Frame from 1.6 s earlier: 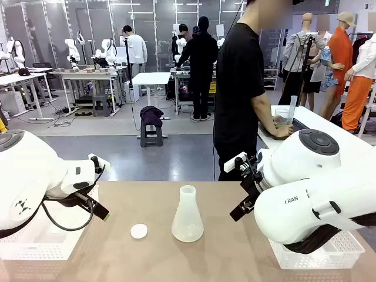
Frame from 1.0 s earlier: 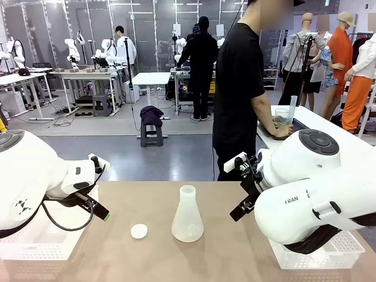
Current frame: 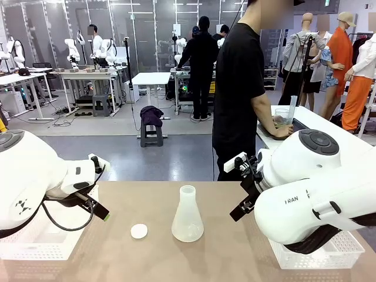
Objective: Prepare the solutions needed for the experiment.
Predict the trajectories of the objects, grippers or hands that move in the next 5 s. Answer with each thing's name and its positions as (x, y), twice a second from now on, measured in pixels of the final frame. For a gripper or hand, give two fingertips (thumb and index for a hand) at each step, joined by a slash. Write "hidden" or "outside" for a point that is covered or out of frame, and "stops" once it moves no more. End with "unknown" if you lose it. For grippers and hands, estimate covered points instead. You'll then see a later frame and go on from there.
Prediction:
plastic graduated cylinder: (291, 113) (291, 113) (291, 113) (291, 113) (291, 113) (287, 114) (264, 113) (228, 110) (200, 110) (185, 115) (169, 120)
clear measuring beaker with handle: (282, 118) (282, 118) (282, 118) (282, 118) (282, 118) (282, 118) (275, 114) (252, 110) (232, 110) (218, 114) (204, 118)
hand on the left: (290, 125)/(293, 129) outside outside outside outside (285, 122)/(289, 126) (263, 117)/(267, 122) (227, 115)/(230, 122) (200, 116)/(203, 123) (187, 119)/(188, 126) (175, 123)/(173, 129)
hand on the right: outside outside outside outside outside outside (269, 110)/(281, 112) (244, 107)/(259, 109) (225, 106)/(239, 110) (215, 110)/(224, 115) (204, 115)/(208, 119)
robot's left gripper: (106, 219)/(87, 206) (106, 219)/(87, 206) (118, 204)/(99, 196) (102, 170)/(91, 179) (95, 150)/(95, 170) (106, 155)/(105, 175) stops
robot's right gripper: (255, 203)/(235, 218) (254, 203)/(234, 218) (231, 188)/(208, 200) (237, 183)/(215, 179) (229, 167)/(218, 144) (229, 176)/(218, 154) (236, 176)/(223, 159) (267, 165)/(251, 172) (286, 168)/(279, 182) (285, 167)/(278, 181) (283, 175)/(288, 193)

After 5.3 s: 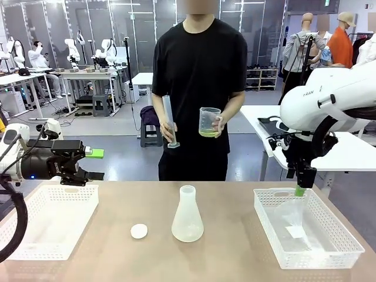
clear plastic funnel: (294, 217) (294, 217) (294, 217) (294, 217) (294, 217) (292, 211) (287, 199) (287, 174) (287, 152) (274, 143) (252, 138)
plastic graduated cylinder: (170, 122) (164, 129) (141, 139) (134, 144) (133, 147) (133, 148) (142, 146) (150, 146) (155, 147) stops
clear measuring beaker with handle: (210, 122) (210, 130) (189, 143) (185, 144) (185, 143) (185, 144) (187, 145) (192, 146) (198, 147) stops
hand on the left: (176, 126)/(173, 132) (170, 133)/(166, 139) (147, 145)/(144, 156) (141, 149)/(137, 160) (140, 151)/(137, 162) (140, 153)/(137, 163) (149, 152)/(146, 162) (157, 151)/(155, 163) (162, 151)/(160, 163) stops
hand on the right: (209, 118)/(214, 123) (209, 127)/(214, 132) (190, 137)/(194, 145) (186, 138)/(191, 146) (187, 137)/(193, 144) (187, 138)/(192, 146) (188, 139)/(194, 147) (193, 140)/(199, 148) (199, 141)/(204, 149) stops
robot's right gripper: (290, 179)/(298, 195) (291, 190)/(300, 204) (292, 202)/(300, 216) (291, 210)/(297, 220) (295, 213)/(297, 216) (296, 213)/(297, 215) (293, 206)/(293, 207) (285, 176)/(285, 177) (289, 151)/(289, 152) (289, 150)/(288, 152) (282, 150)/(282, 151)

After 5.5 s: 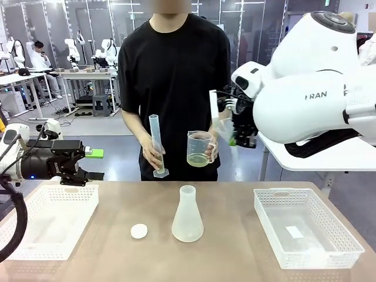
clear plastic funnel: (229, 134) (199, 135) (188, 136) (188, 139) (187, 150) (184, 160) (182, 164) (184, 175) (189, 183) stops
robot's right gripper: (232, 142)/(232, 143) (196, 144)/(197, 145) (191, 144)/(191, 146) (191, 147)/(191, 148) (191, 158)/(191, 160) (186, 168)/(187, 170) (185, 172)/(185, 174) (184, 176)/(185, 183) (184, 173)/(187, 186) stops

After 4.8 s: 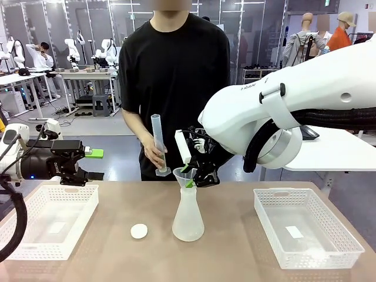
plastic graduated cylinder: (160, 146) (159, 146) (158, 146) (153, 148) (150, 148) (151, 149) (150, 154) stops
clear measuring beaker with handle: hidden hidden (201, 146) (207, 145) (216, 146) (221, 152) (220, 158) stops
hand on the left: (166, 150)/(164, 163) (165, 150)/(163, 163) (164, 150)/(162, 163) (159, 151)/(156, 163) (151, 149)/(149, 161) (148, 146)/(146, 161) (151, 149)/(147, 163) stops
hand on the right: outside outside (203, 140)/(209, 149) (206, 139)/(215, 148) (209, 140)/(225, 146) (207, 150)/(231, 149) (204, 161)/(227, 154) (205, 161)/(222, 155) (206, 161)/(218, 156) (205, 163)/(216, 155) (205, 166)/(213, 153)
robot's right gripper: (184, 173)/(188, 186) (184, 172)/(187, 185) (197, 144)/(202, 158) (269, 150)/(271, 163) (271, 160)/(270, 171) (277, 169)/(274, 177) (298, 186)/(294, 181) (278, 168)/(275, 154) stops

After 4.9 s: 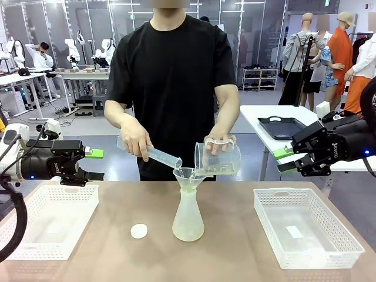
plastic graduated cylinder: (149, 152) (149, 150) (151, 148) (153, 149) (151, 150) (149, 148) (156, 149) (173, 147) (228, 145) (268, 170) (273, 182)
clear measuring beaker with handle: (218, 159) (216, 157) (210, 157) (213, 156) (218, 153) (216, 148) (218, 146) (231, 147) (282, 162) (301, 191) (299, 199)
hand on the left: (152, 146)/(146, 161) (152, 145)/(146, 159) (154, 143)/(147, 157) (155, 143)/(149, 157) (153, 146)/(152, 160) (153, 147)/(155, 161) (159, 147)/(160, 160) (176, 144)/(177, 156) (232, 140)/(233, 152) (271, 167)/(272, 180) (274, 182)/(273, 192)
hand on the right: (205, 166)/(214, 153) (206, 167)/(209, 151) (206, 167)/(200, 150) (204, 164)/(208, 149) (205, 151)/(227, 152) (209, 140)/(229, 151) (209, 136)/(231, 144) (220, 134)/(245, 140) (271, 145)/(298, 149) (285, 176)/(322, 180) (283, 182)/(322, 188)
robot's right gripper: (278, 169)/(274, 156) (278, 169)/(274, 156) (278, 169)/(274, 156) (278, 169)/(274, 156) (278, 169)/(274, 156) (278, 169)/(274, 156) (276, 168)/(269, 155) (257, 154)/(242, 141) (238, 150)/(220, 141) (232, 150)/(214, 142) (232, 149)/(214, 141)

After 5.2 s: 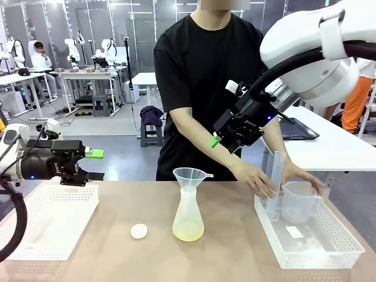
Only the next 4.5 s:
clear plastic funnel: (189, 183) (189, 183) (189, 183) (189, 183) (189, 183) (189, 182) (190, 182) (190, 181) (191, 176) (194, 160)
hand on the left: (276, 188)/(273, 196) (220, 185)/(216, 193) (165, 181)/(160, 189) (134, 179)/(129, 187) (139, 180)/(135, 188) (143, 180)/(138, 188) (143, 179)/(138, 188) stops
hand on the right: (283, 184)/(321, 192) (255, 178)/(281, 186) (228, 171)/(240, 180) (212, 168)/(216, 177) (214, 172)/(219, 180) (217, 177)/(224, 182) (217, 177)/(224, 182) stops
robot's right gripper: (228, 152)/(211, 145) (220, 163)/(203, 159) (214, 170)/(198, 166) (211, 175)/(196, 172) (206, 181)/(193, 178) (202, 181)/(197, 180) (200, 181)/(198, 181) (198, 181)/(197, 181) (199, 175)/(198, 174) (202, 160)/(201, 160)

